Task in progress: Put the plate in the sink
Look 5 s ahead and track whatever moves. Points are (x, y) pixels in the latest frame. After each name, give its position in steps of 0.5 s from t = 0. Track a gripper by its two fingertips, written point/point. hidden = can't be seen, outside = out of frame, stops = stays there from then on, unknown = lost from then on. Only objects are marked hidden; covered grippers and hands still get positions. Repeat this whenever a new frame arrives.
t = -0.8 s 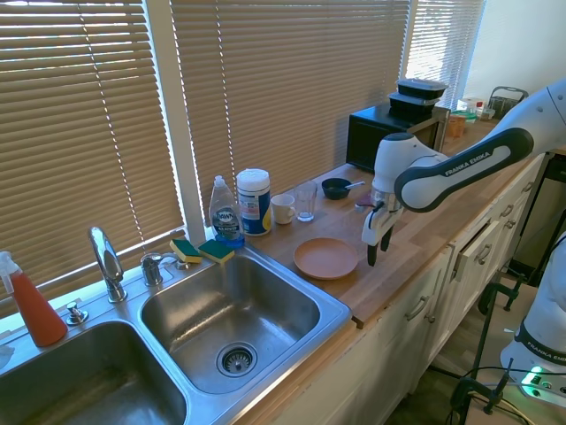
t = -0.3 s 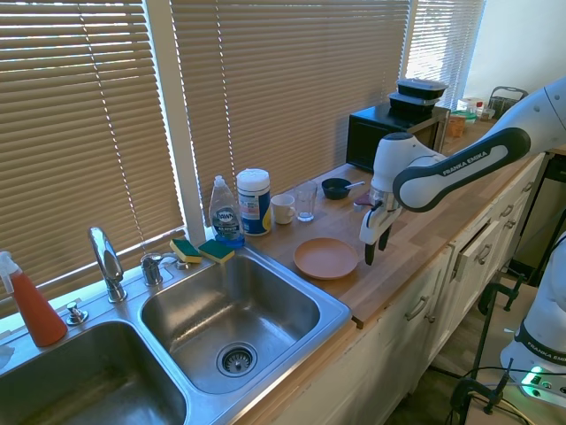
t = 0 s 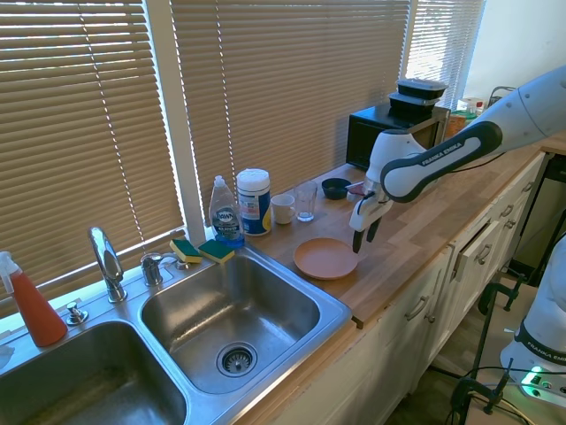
orange plate: (325, 259) (325, 259) (325, 259) (325, 259) (324, 261) (323, 264) (322, 267) (320, 264) (291, 281) (259, 300) (239, 327)
robot gripper: (356, 251)/(369, 241) (340, 248)/(351, 239) (329, 248)/(339, 239) (330, 253)/(338, 245) (331, 254)/(337, 248) (333, 254)/(335, 251) (331, 253)/(333, 251) (328, 247)/(330, 246) (301, 260)/(303, 258) (271, 275)/(274, 272) (251, 298)/(254, 296)

